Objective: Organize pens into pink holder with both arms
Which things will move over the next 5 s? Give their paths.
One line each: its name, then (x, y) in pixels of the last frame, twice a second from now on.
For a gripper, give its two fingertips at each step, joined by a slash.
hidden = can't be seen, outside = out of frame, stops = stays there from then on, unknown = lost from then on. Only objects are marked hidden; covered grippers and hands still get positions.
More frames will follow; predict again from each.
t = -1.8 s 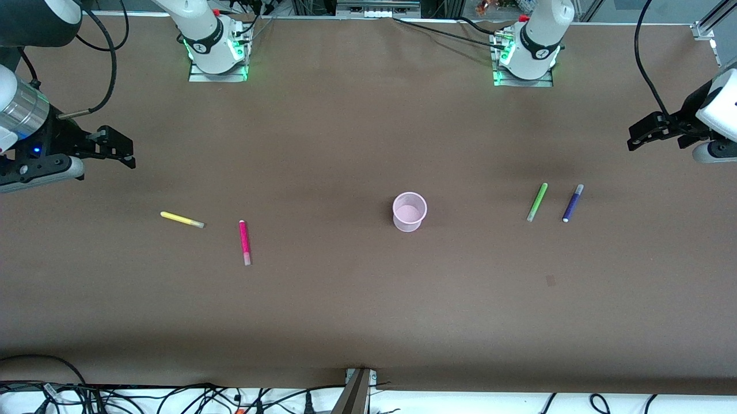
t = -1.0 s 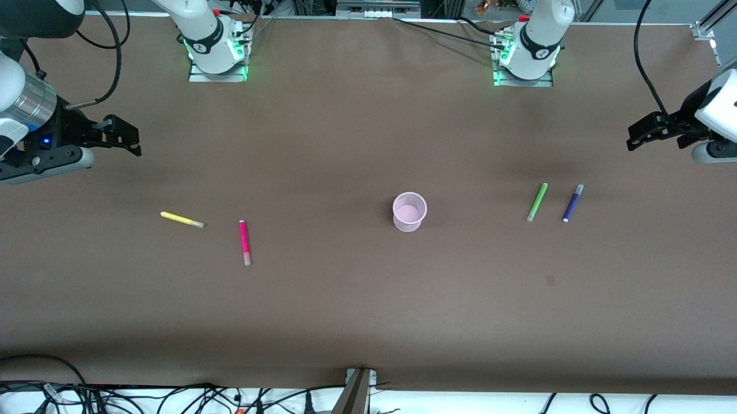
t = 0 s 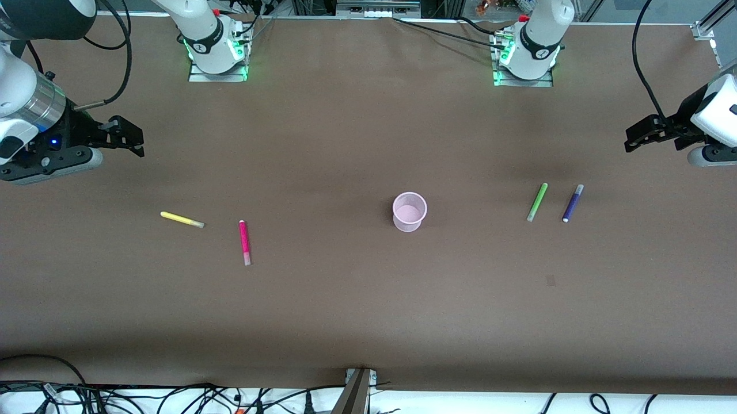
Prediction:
robot's left gripper: (628, 147)/(674, 145) (630, 147)/(675, 144) (629, 147)/(675, 144) (618, 163)/(660, 159) (610, 195)/(650, 195) (599, 202)/(634, 207) (580, 198)/(610, 211) (564, 199)/(591, 212) (558, 202)/(585, 217) (561, 207)/(579, 217) (569, 212)/(574, 215)
robot's right gripper: (93, 165)/(140, 154) (93, 165)/(140, 154) (100, 166)/(146, 154) (104, 166)/(151, 153) (109, 169)/(155, 156) (139, 186)/(181, 173) (183, 223)/(218, 208) (220, 234)/(250, 222) (229, 232)/(254, 222) (233, 230)/(251, 224) (237, 230)/(245, 227)

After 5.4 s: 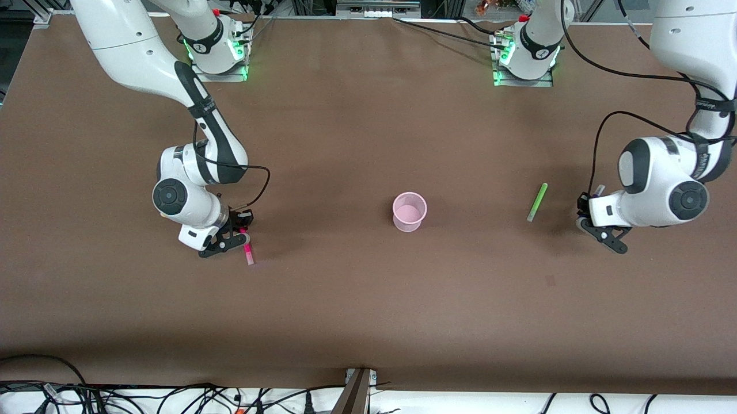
pink pen: (246, 243) (229, 239) (209, 234) (199, 219) (190, 204) (192, 193) (205, 185) (242, 176) (314, 178) (385, 181) (408, 186)
purple pen: (592, 204) (568, 212) (535, 220) (485, 218) (435, 216) (411, 215) stops
robot's left gripper: (580, 212)/(585, 215) (571, 220)/(576, 224) (522, 221)/(525, 227) (448, 202)/(450, 208) (409, 212)/(410, 219) (405, 209)/(405, 222) (411, 189)/(411, 224) (471, 163)/(473, 198) (522, 161)/(543, 189) (587, 154)/(631, 167) (634, 147)/(679, 143)
robot's right gripper: (238, 229)/(244, 228) (229, 229)/(235, 227) (200, 214)/(206, 212) (164, 187)/(171, 186) (176, 177)/(183, 176) (183, 171)/(189, 171) (195, 166)/(202, 166) (237, 155)/(243, 157) (314, 161)/(318, 164) (399, 162)/(403, 167) (427, 172)/(429, 178)

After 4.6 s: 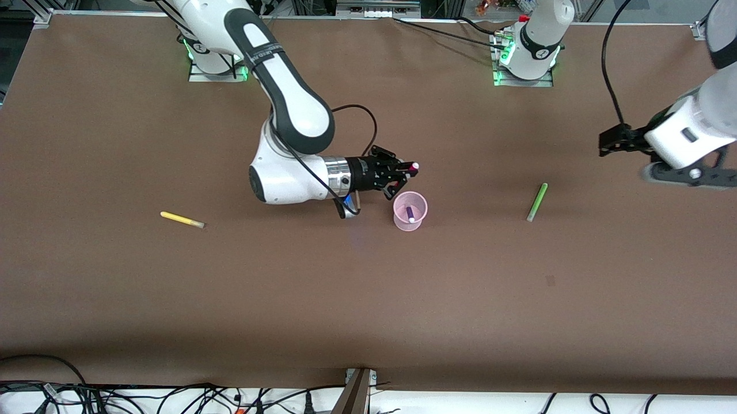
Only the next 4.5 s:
pink pen: (403, 182) (410, 187) (416, 193) (415, 204) stops
robot's left gripper: (602, 152)/(648, 157) (639, 139)/(686, 135) (630, 139)/(675, 134) (628, 138)/(673, 133) stops
robot's right gripper: (412, 166)/(415, 172) (429, 172)/(431, 178) (428, 179)/(429, 185) (429, 183)/(432, 191) (423, 177)/(433, 206) (368, 187)/(387, 211) (286, 185)/(315, 199) (193, 153)/(229, 155) (147, 141)/(190, 134) (129, 146)/(173, 139)

